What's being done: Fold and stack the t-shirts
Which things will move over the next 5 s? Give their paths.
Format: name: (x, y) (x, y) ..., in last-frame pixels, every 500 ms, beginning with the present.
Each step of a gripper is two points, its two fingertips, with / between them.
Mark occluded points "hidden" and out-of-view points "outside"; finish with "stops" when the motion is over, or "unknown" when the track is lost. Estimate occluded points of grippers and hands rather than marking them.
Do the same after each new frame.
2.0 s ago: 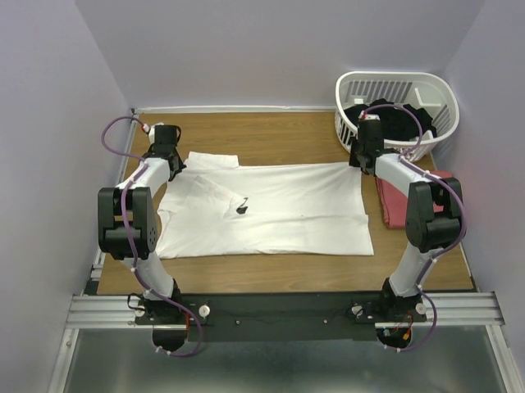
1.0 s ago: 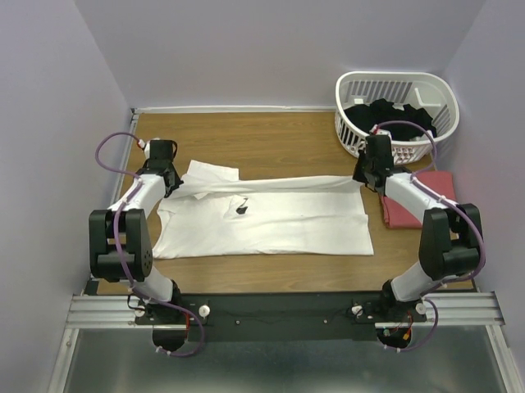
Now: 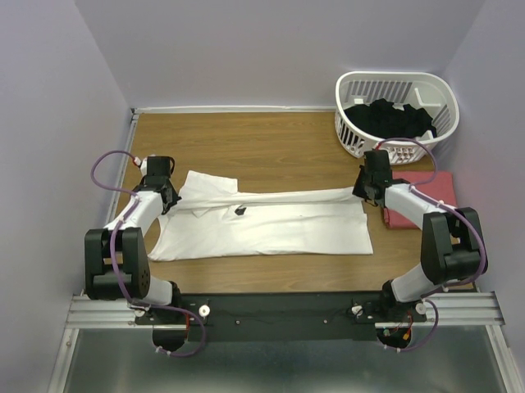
robot's left gripper: (168, 203)/(168, 203) (169, 213)/(169, 213) (159, 210)/(174, 202) (186, 185)/(196, 182) (192, 185)/(200, 183) (195, 189)/(195, 189) (193, 210)/(193, 210) (194, 230)/(194, 230) (201, 242)/(209, 239) (174, 204)/(181, 200) (170, 207)/(174, 205)
robot's right gripper: (359, 190)/(359, 190) (358, 196)/(358, 196) (350, 191)/(367, 196) (341, 185)/(360, 190) (334, 194)/(353, 197) (333, 196)/(351, 199) (332, 195)/(350, 198) (330, 196)/(347, 198) (327, 197)/(344, 200) (320, 190)/(334, 193) (332, 195)/(342, 198)

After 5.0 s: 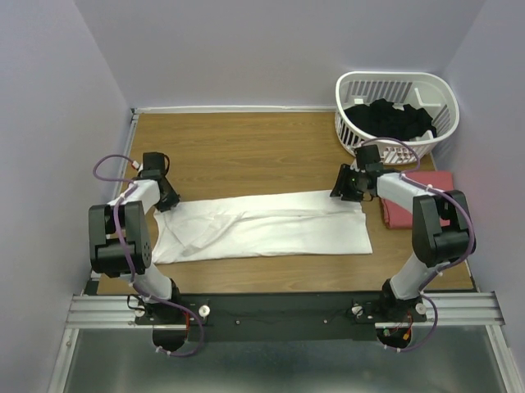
white t-shirt: (262, 228) (260, 210) stops
robot's left gripper: (170, 207)/(174, 205) (170, 185)/(177, 181) (168, 183)/(187, 173) (172, 198)/(193, 191) (172, 195)/(193, 189) (179, 193)/(199, 188) (208, 193)/(222, 191) (217, 198)/(231, 197) (227, 205)/(236, 205) (228, 211)/(230, 211) (227, 219)/(228, 219)
robot's right gripper: (332, 195)/(342, 198) (343, 181)/(350, 184) (285, 185)/(296, 184) (234, 189)/(244, 185) (230, 201)/(238, 197) (242, 216)/(250, 211) (264, 212)/(274, 206) (279, 214)/(290, 208) (282, 213)/(293, 207) (321, 188)/(329, 188) (337, 198)/(340, 199)

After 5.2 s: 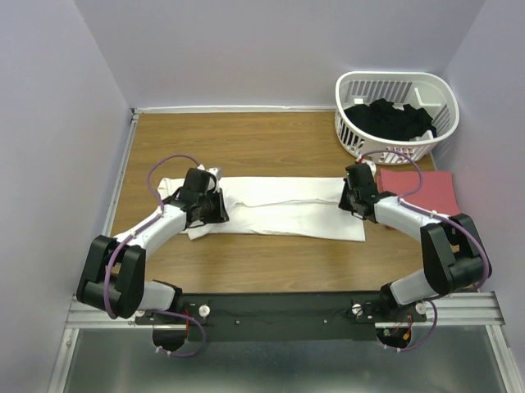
robot's left gripper: (227, 218)/(229, 218) (204, 184)/(217, 181) (188, 184)/(200, 180) stops
robot's right gripper: (342, 202)/(345, 202) (360, 192)/(363, 194) (357, 191)/(361, 194) (353, 196)/(358, 200) (355, 195)/(355, 195) (357, 193)/(357, 193) (358, 197)/(361, 199) (347, 193)/(352, 196) (338, 194)/(344, 200) (339, 196)/(343, 200) (342, 196)/(342, 196)

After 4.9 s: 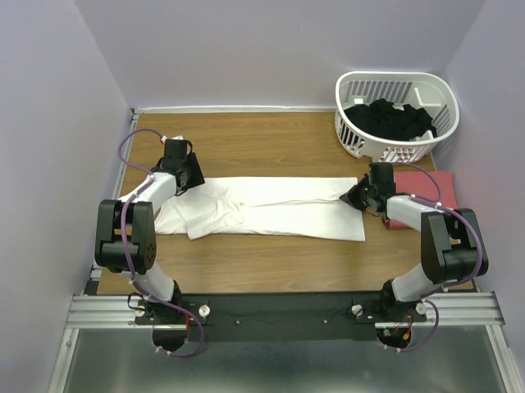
white t-shirt: (260, 207) (260, 207) (260, 207) (260, 207) (261, 207) (272, 205) stops
robot's left gripper: (187, 185)/(201, 180) (187, 185)/(201, 180) (187, 185)/(201, 180) (187, 185)/(201, 181) (188, 187)/(201, 182) (189, 191)/(203, 187) (184, 186)/(198, 181) (176, 189)/(186, 183) (178, 181)/(195, 172) (196, 235)/(208, 225) (200, 238)/(210, 229)
robot's right gripper: (342, 197)/(342, 197) (342, 192)/(342, 192) (344, 200)/(344, 200) (347, 196)/(351, 199) (352, 197)/(354, 200) (366, 193)/(369, 196) (355, 174)/(358, 177) (352, 191)/(354, 194) (350, 172)/(355, 177) (274, 208)/(278, 209) (256, 215)/(260, 216)

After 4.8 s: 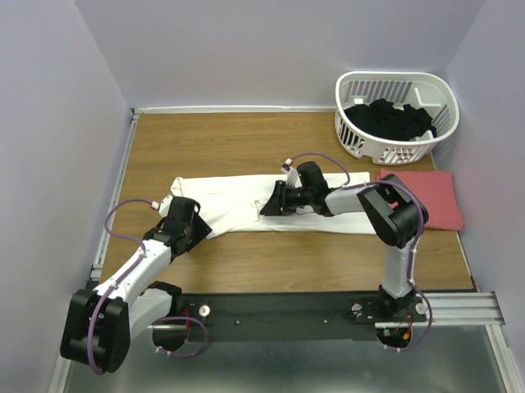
robot's left gripper: (198, 238)/(209, 229) (203, 236)/(211, 229) (209, 235)/(209, 235) (212, 237)/(212, 237) (219, 241)/(219, 241) (221, 242)/(221, 242) (217, 228)/(217, 228) (201, 214)/(201, 214) (197, 211)/(198, 210) (177, 193)/(194, 183) (164, 190)/(182, 181)
robot's right gripper: (260, 213)/(264, 214) (253, 216)/(254, 216) (254, 217)/(254, 217) (258, 217)/(258, 217) (258, 214)/(258, 214) (261, 214)/(261, 214) (257, 205)/(257, 205) (252, 198)/(252, 198) (251, 193)/(256, 194) (252, 154)/(269, 160) (277, 102)/(285, 115)

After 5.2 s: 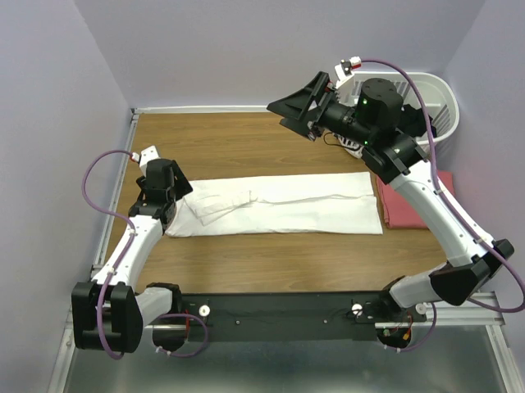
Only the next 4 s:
robot's left gripper: (164, 192)/(183, 182) (200, 209)/(215, 204) (211, 222)/(221, 218) (212, 213)/(222, 209) (210, 208)/(224, 201) (213, 218)/(228, 211) (214, 210)/(229, 202) stops
robot's right gripper: (270, 106)/(280, 120) (271, 144)/(288, 155) (303, 178)/(322, 185) (305, 190)/(323, 196) (305, 192)/(324, 197) (304, 194)/(324, 200) (304, 195)/(323, 201) stops

